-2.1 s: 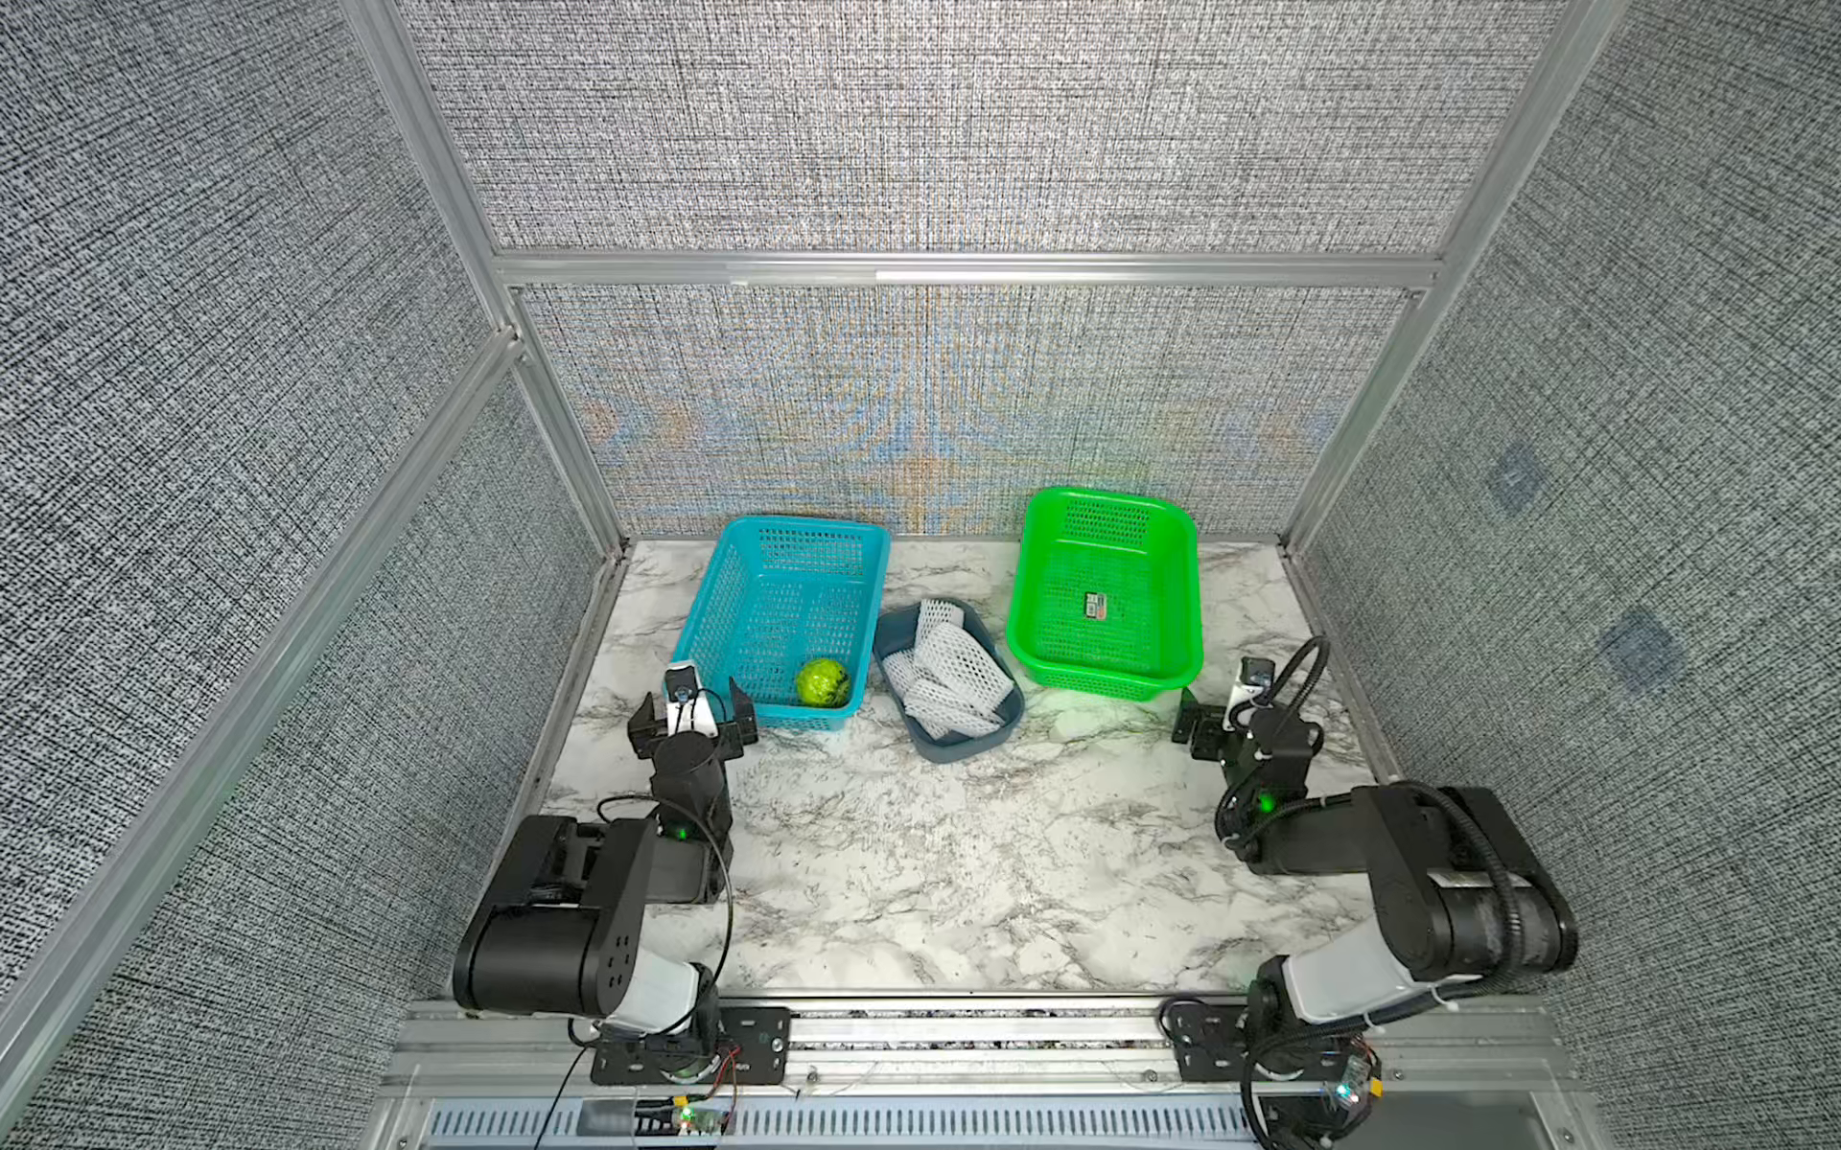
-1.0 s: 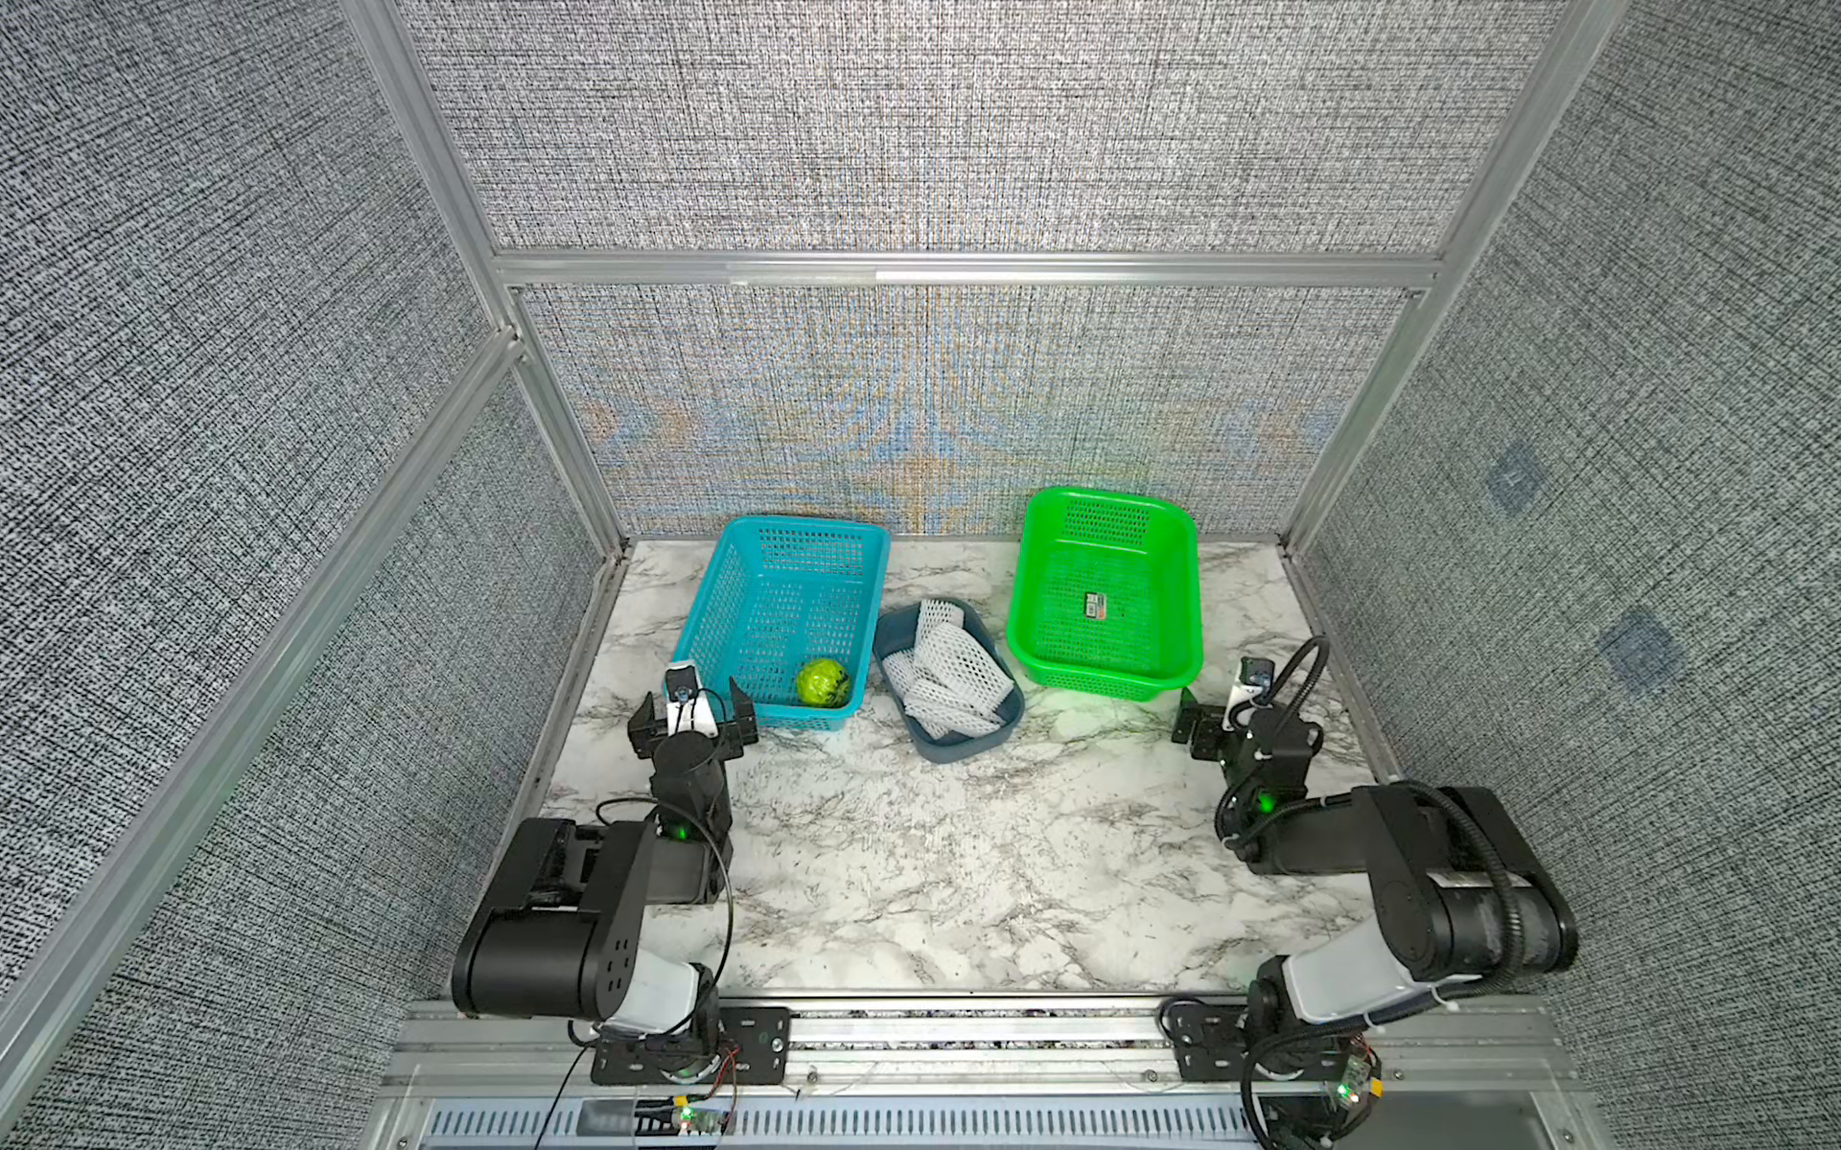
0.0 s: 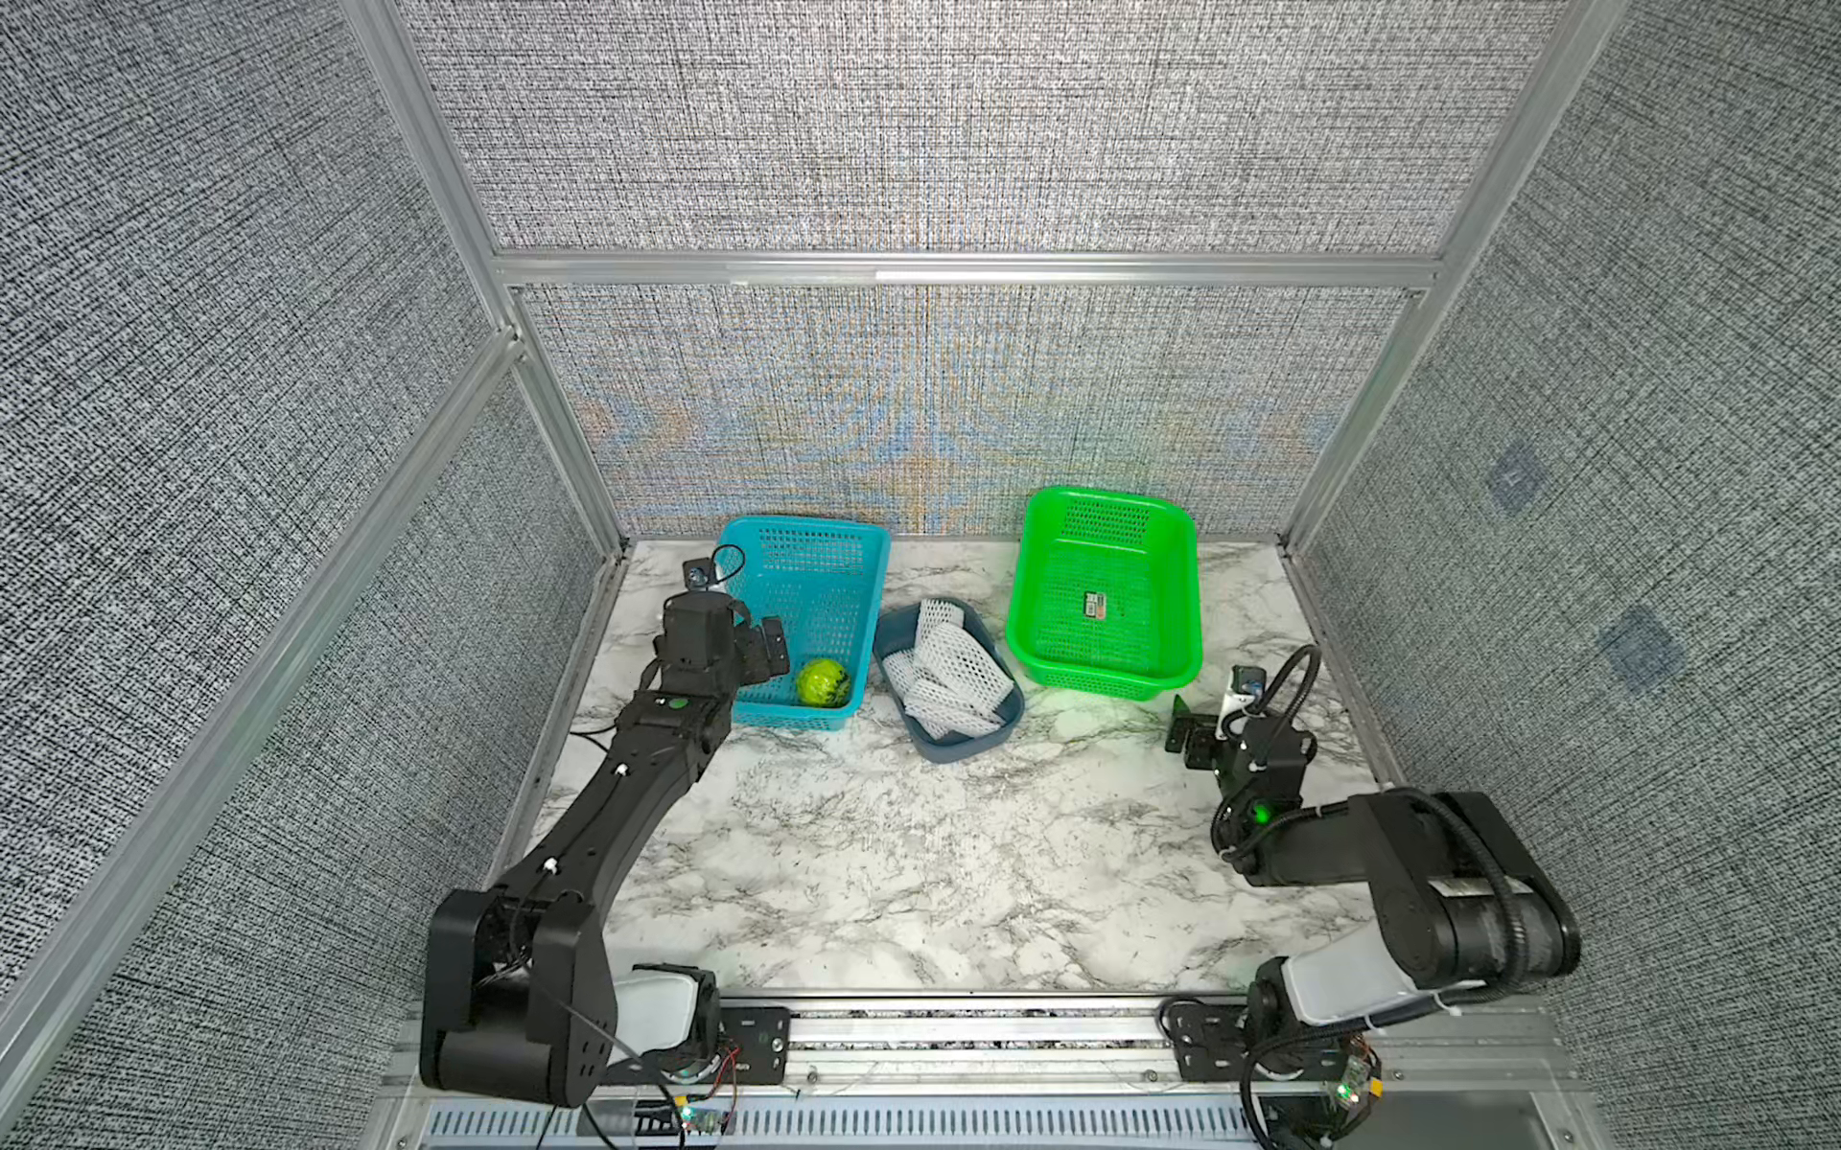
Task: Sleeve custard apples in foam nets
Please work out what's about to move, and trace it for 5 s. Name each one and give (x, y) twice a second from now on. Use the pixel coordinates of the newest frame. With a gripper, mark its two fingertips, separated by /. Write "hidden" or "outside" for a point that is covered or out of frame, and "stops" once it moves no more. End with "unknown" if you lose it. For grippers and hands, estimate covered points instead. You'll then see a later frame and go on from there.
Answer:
green custard apple: (823, 684) (823, 684) (819, 684) (824, 715) (835, 766) (847, 816) (862, 851) (880, 874) stops
white foam net: (964, 667) (964, 667) (964, 667) (964, 667) (964, 667) (964, 667) (964, 667) (964, 667) (965, 676) (975, 693) (984, 865)
left gripper: (719, 621)/(779, 618) (828, 618)/(831, 664) (831, 634)/(835, 680) (837, 672)/(839, 718) (850, 729)/(848, 775) (863, 785)/(857, 831) (880, 822)/(870, 869) (897, 845)/(886, 894) (900, 826)/(890, 879) (897, 799)/(895, 857) (874, 796)/(872, 857)
right gripper: (1177, 699)/(1168, 747) (1154, 632)/(1148, 687) (1094, 709)/(1103, 766) (1059, 730)/(1074, 785) (1025, 725)/(1043, 775) (991, 721)/(1011, 766) (981, 707)/(1000, 748) (987, 687)/(1004, 724) (999, 696)/(1012, 729) (1010, 719)/(1033, 756) (1030, 888)/(1050, 900)

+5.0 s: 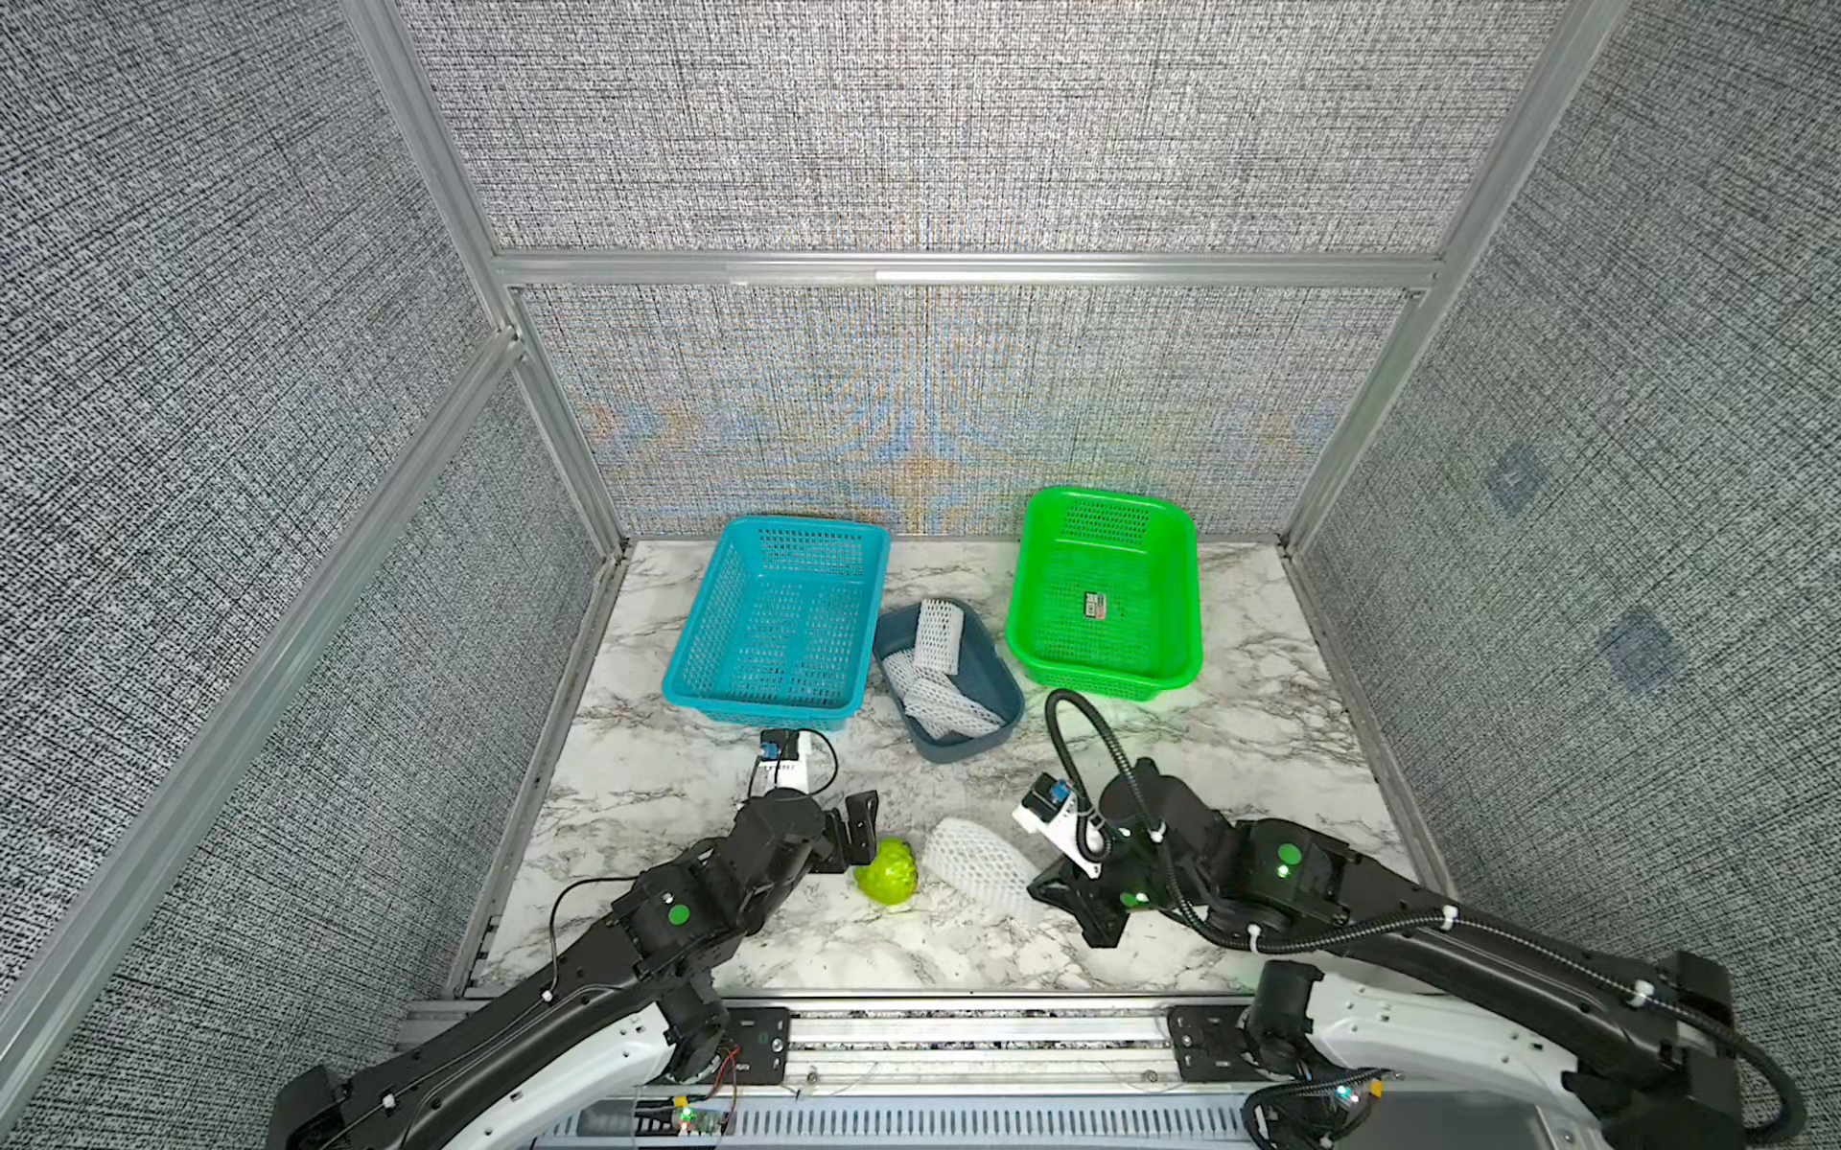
white foam net: (984, 865) (975, 917) (949, 897) (958, 888) (963, 879) (978, 877) (988, 876) (984, 874) (983, 874) (979, 873) (968, 868)
left gripper: (874, 796)/(872, 857) (866, 811)/(860, 871) (851, 839)/(849, 897) (869, 848)/(860, 903) (875, 845)/(866, 900) (876, 845)/(867, 900) (874, 845)/(865, 900) (871, 842)/(860, 900) (869, 843)/(857, 900) (871, 846)/(859, 903) (882, 852)/(868, 907)
right gripper: (1030, 888)/(1050, 900) (1018, 926)/(1039, 946) (992, 911)/(1013, 932) (992, 891)/(1013, 914) (987, 877)/(1010, 903) (1006, 871)/(1031, 901) (1006, 871)/(1033, 902) (946, 869)/(975, 900) (945, 874)/(973, 899) (951, 873)/(976, 896) (938, 865)/(964, 892)

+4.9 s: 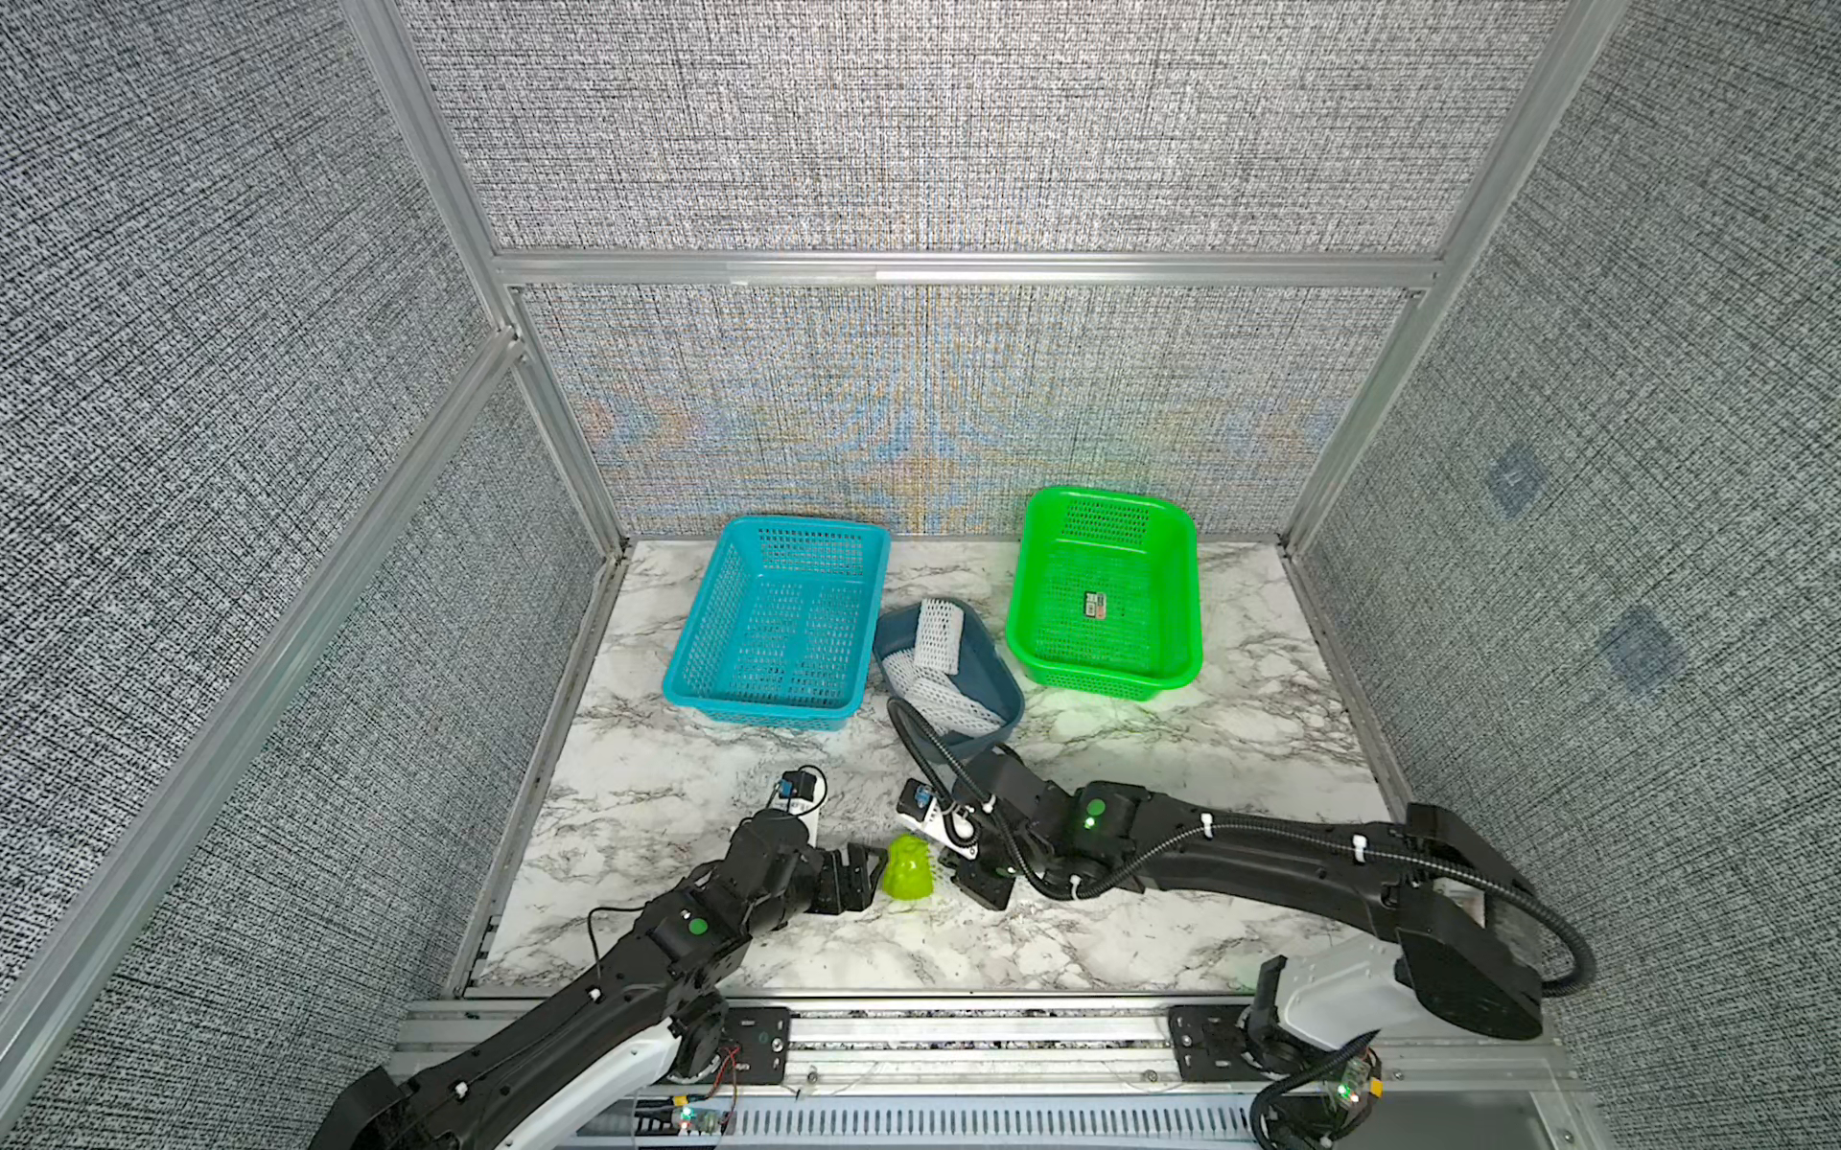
white foam net: (969, 868) (961, 865) (957, 862) (949, 852) (934, 838) (922, 837) stops
left gripper: (883, 851)/(869, 906) (877, 860)/(866, 914) (877, 858)/(866, 913) (879, 856)/(867, 911) (883, 854)/(869, 909) (888, 856)/(871, 908) (874, 834)/(857, 891) (884, 834)/(863, 890) (883, 832)/(862, 883) (874, 826)/(857, 863) (866, 842)/(854, 868)
right gripper: (941, 865)/(967, 891) (920, 865)/(949, 894) (914, 854)/(943, 883) (912, 828)/(939, 856) (892, 805)/(920, 834) (876, 810)/(908, 836) (874, 813)/(906, 837) (872, 816)/(903, 837) (872, 818)/(904, 838) (875, 823)/(907, 842) (889, 828)/(920, 839)

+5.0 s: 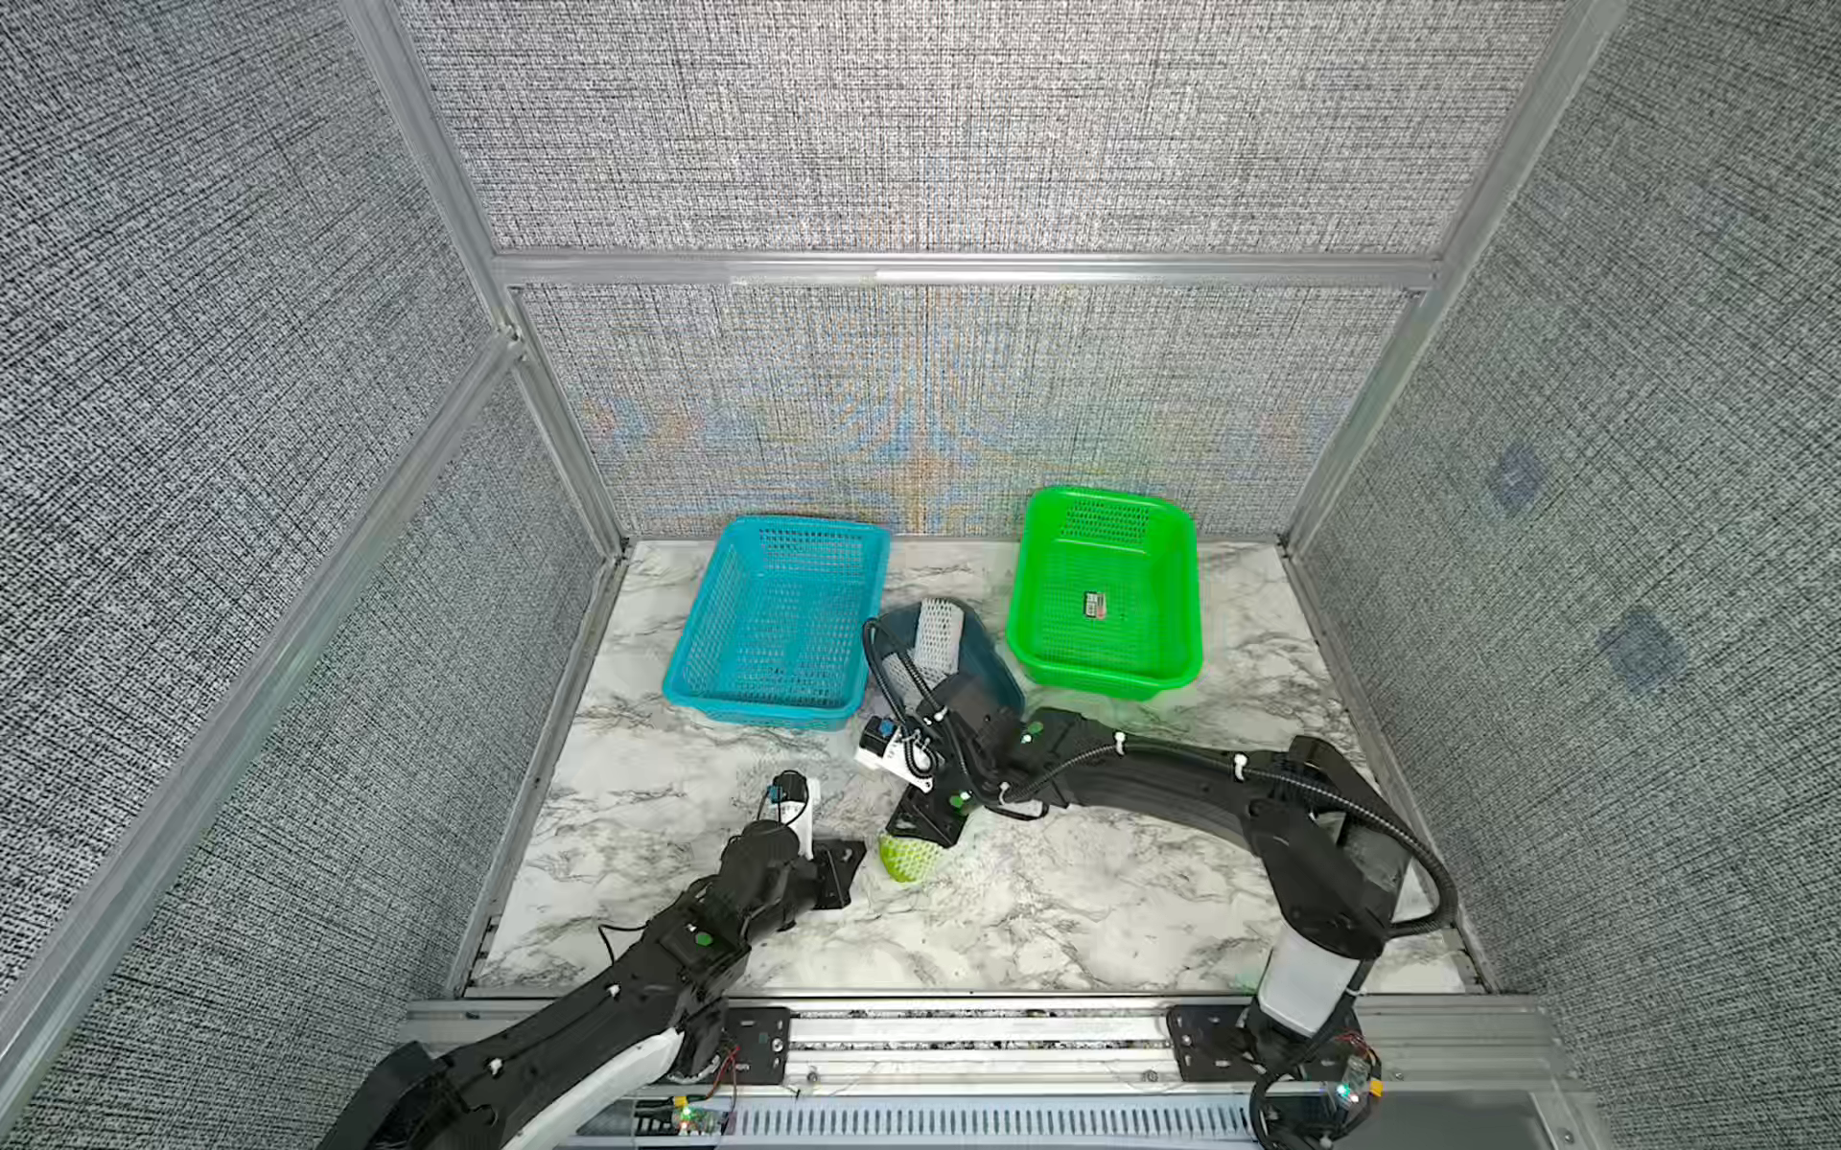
left gripper: (866, 842)/(854, 868) (892, 834)/(874, 868) (903, 835)/(881, 867) (896, 832)/(876, 866) (891, 833)/(874, 864) (889, 837)/(872, 868) (885, 839)/(874, 868) (880, 838)/(874, 869) (878, 830)/(876, 864) (886, 827)/(882, 862) (893, 826)/(887, 862)
right gripper: (889, 828)/(920, 839) (892, 825)/(920, 839) (893, 824)/(921, 839) (894, 823)/(923, 837) (915, 813)/(945, 830) (978, 811)/(1004, 834) (963, 833)/(987, 852) (942, 836)/(964, 852) (942, 830)/(960, 847) (958, 832)/(974, 854) (964, 838)/(985, 857)

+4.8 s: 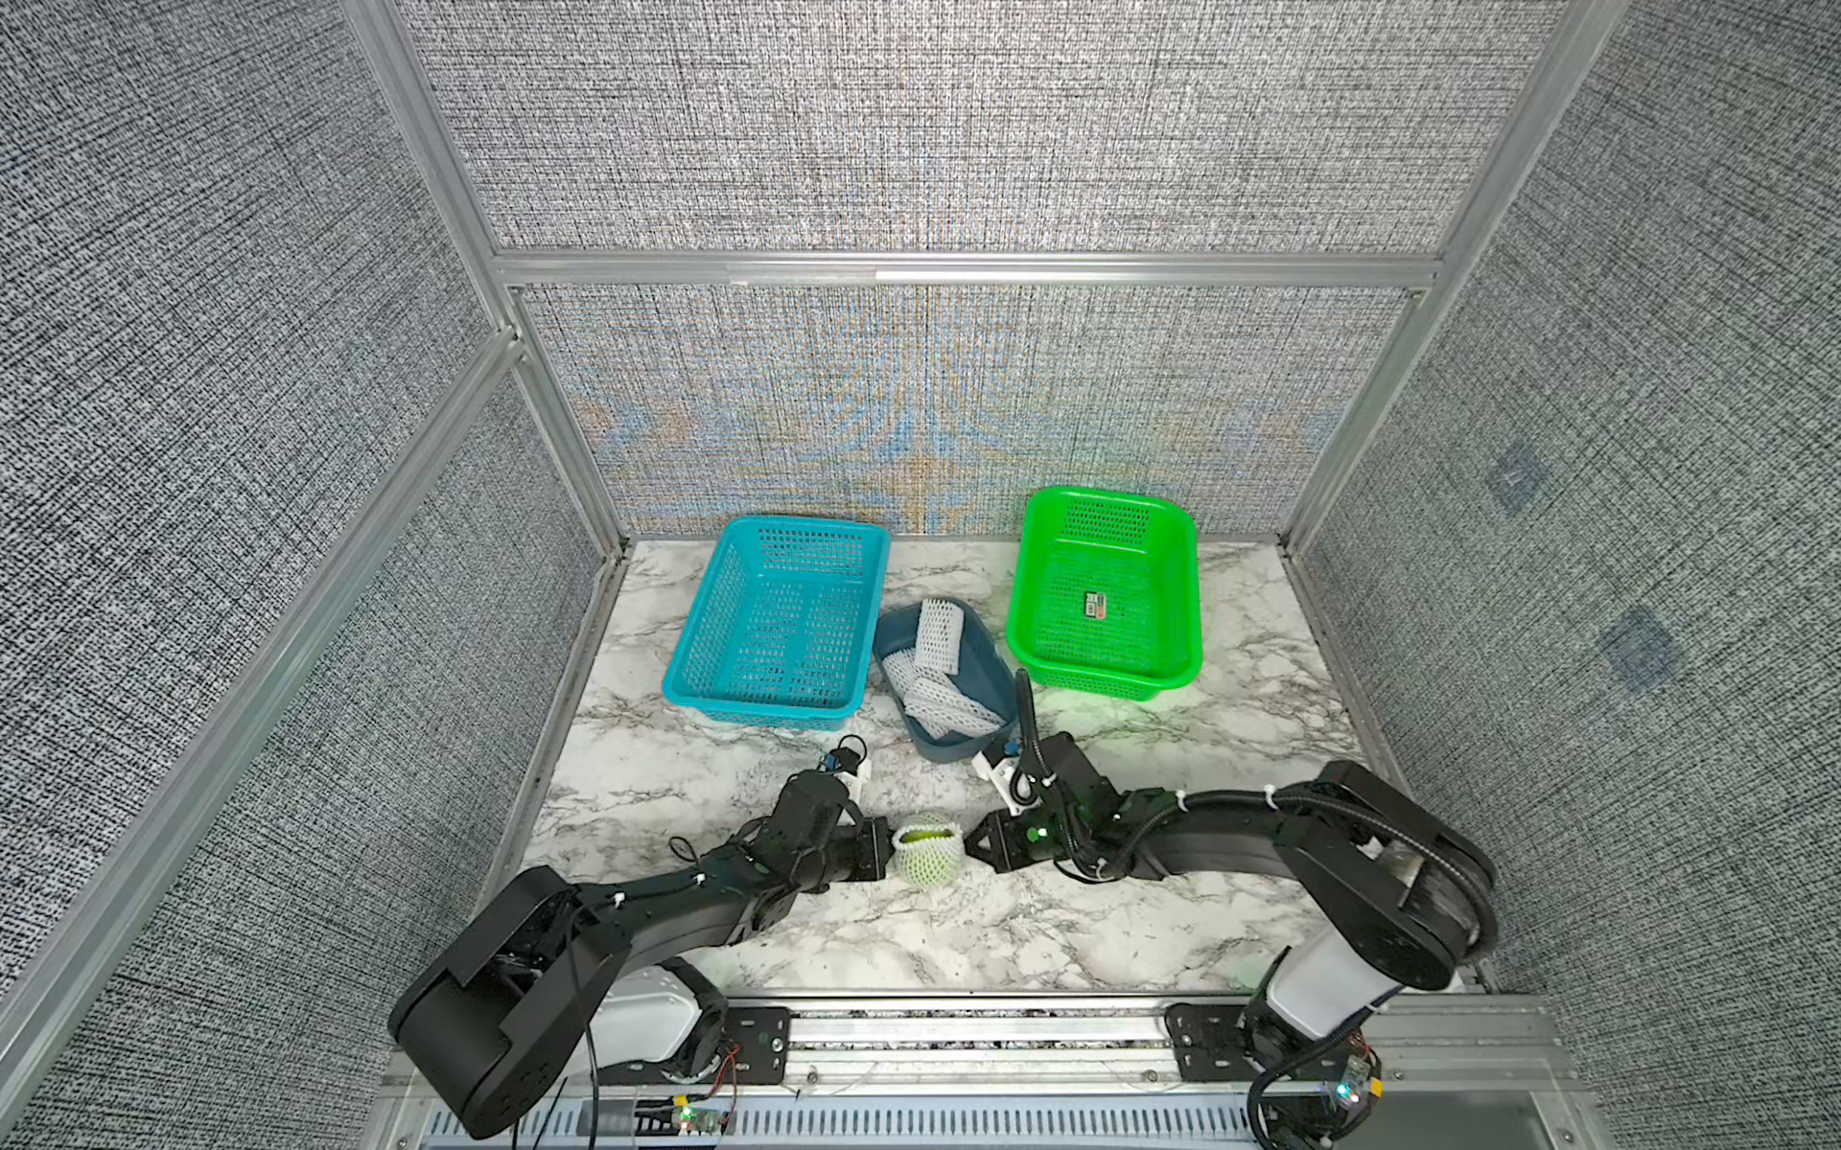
green custard apple: (926, 854) (929, 854) (916, 859) (912, 862) (912, 862) (916, 860) (915, 862) (933, 879) (938, 881) (944, 892) (954, 905)
white foam net: (926, 854) (929, 854) (914, 856) (909, 859) (909, 860) (923, 867) (926, 866) (940, 891) (944, 894) (950, 898) (961, 904)
left gripper: (892, 825)/(886, 862) (895, 828)/(889, 862) (882, 833)/(881, 868) (878, 831)/(878, 866) (877, 828)/(877, 865) (896, 816)/(882, 858) (896, 827)/(876, 871) (924, 833)/(895, 872) (953, 819)/(916, 864) (960, 854)/(927, 881) (964, 873)/(933, 892)
right gripper: (964, 839)/(984, 860) (964, 837)/(987, 854) (936, 844)/(959, 859) (932, 853)/(955, 867) (934, 856)/(958, 868) (949, 850)/(972, 875) (968, 834)/(991, 854) (982, 831)/(1007, 850) (967, 869)/(996, 890) (977, 887)/(1002, 911) (982, 877)/(1006, 902)

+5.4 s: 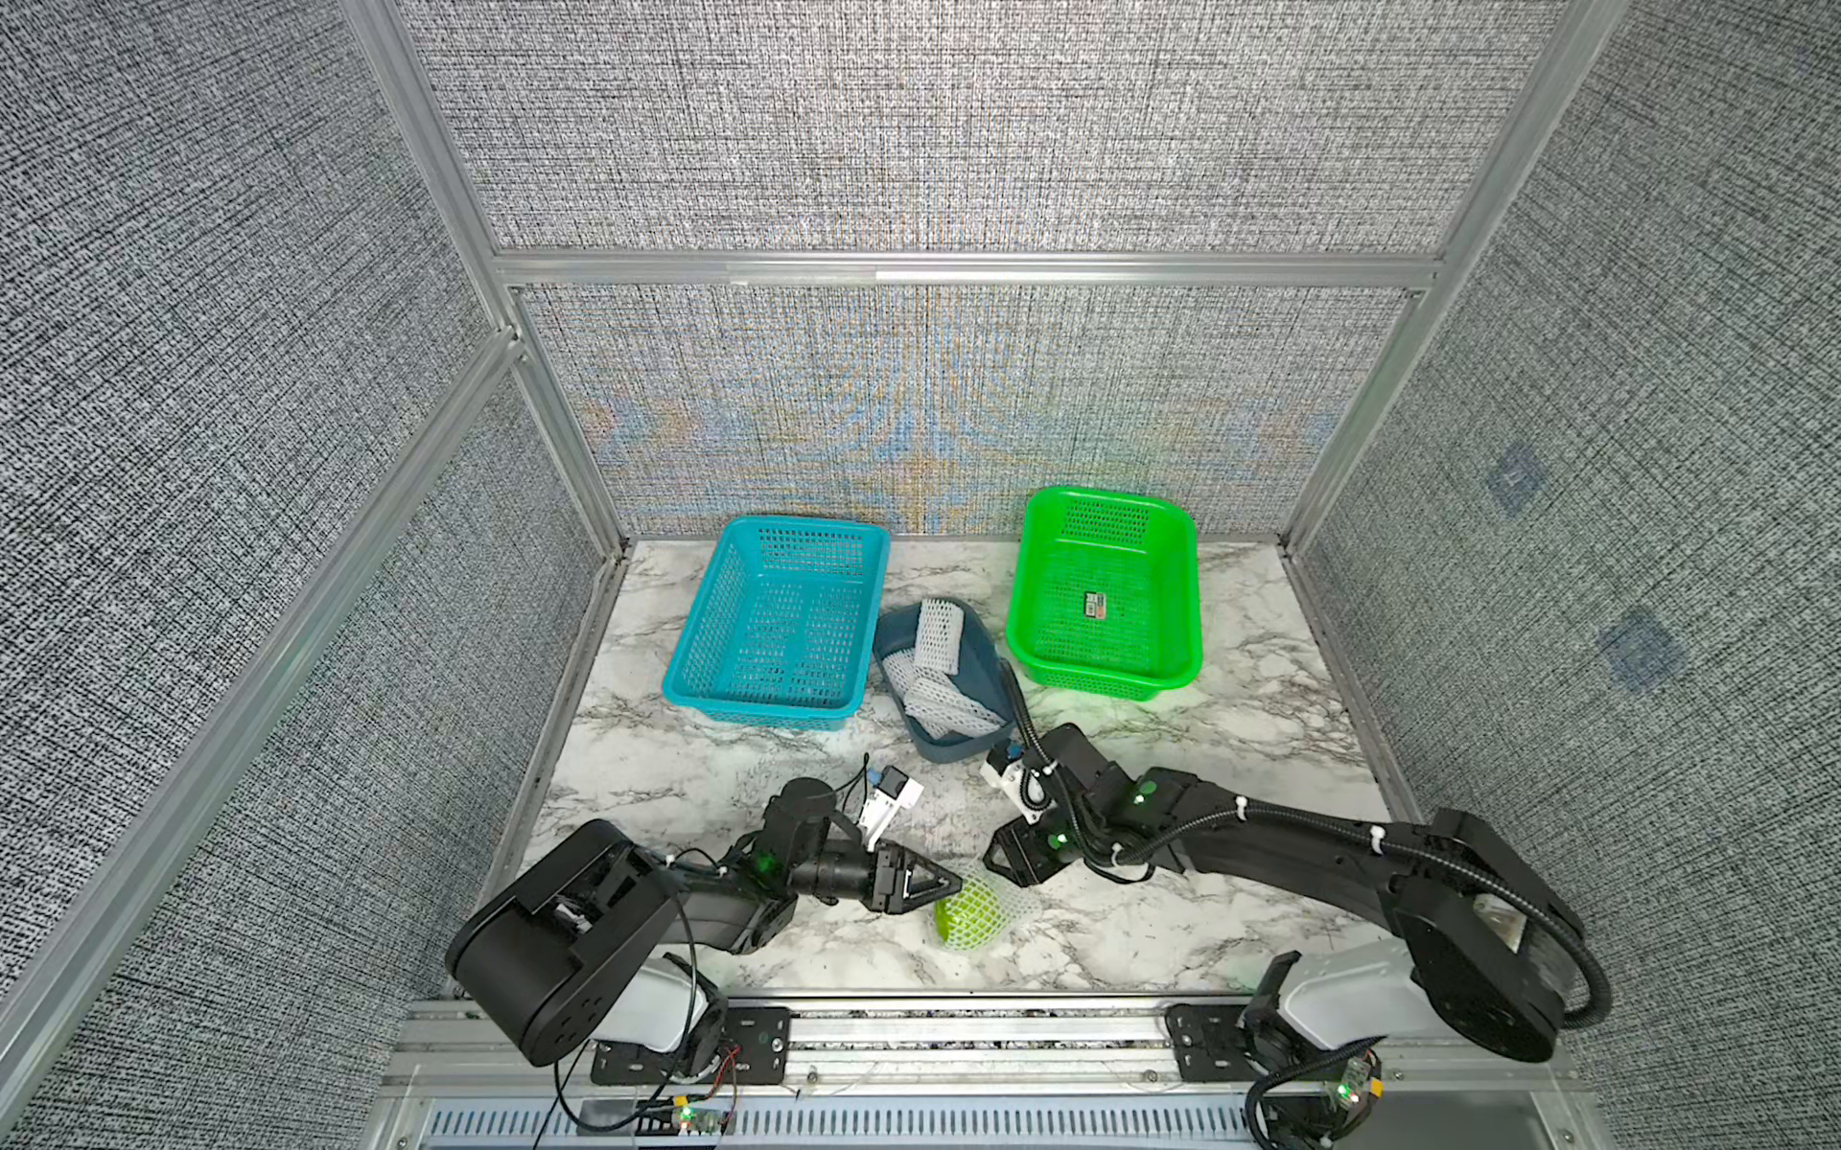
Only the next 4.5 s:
green custard apple: (964, 914) (962, 901) (959, 901) (963, 905) (971, 900) (981, 876) (985, 867) (981, 859) (985, 829) (1042, 795)
white foam net: (972, 908) (972, 898) (968, 898) (970, 902) (976, 898) (985, 875) (988, 867) (984, 859) (988, 829) (1044, 795)
left gripper: (964, 880)/(935, 897) (936, 873)/(906, 901) (928, 885)/(896, 914) (934, 892)/(901, 919) (934, 880)/(899, 914) (906, 854)/(877, 907) (898, 848)/(872, 909) (900, 851)/(874, 911) (908, 838)/(881, 899) (931, 823)/(899, 881)
right gripper: (984, 857)/(1010, 880) (985, 883)/(1017, 906) (968, 894)/(1004, 921) (951, 895)/(991, 924) (949, 898)/(991, 927) (958, 886)/(996, 920) (947, 874)/(985, 913) (935, 863)/(971, 904) (939, 829)/(973, 869) (1000, 793)/(1028, 838)

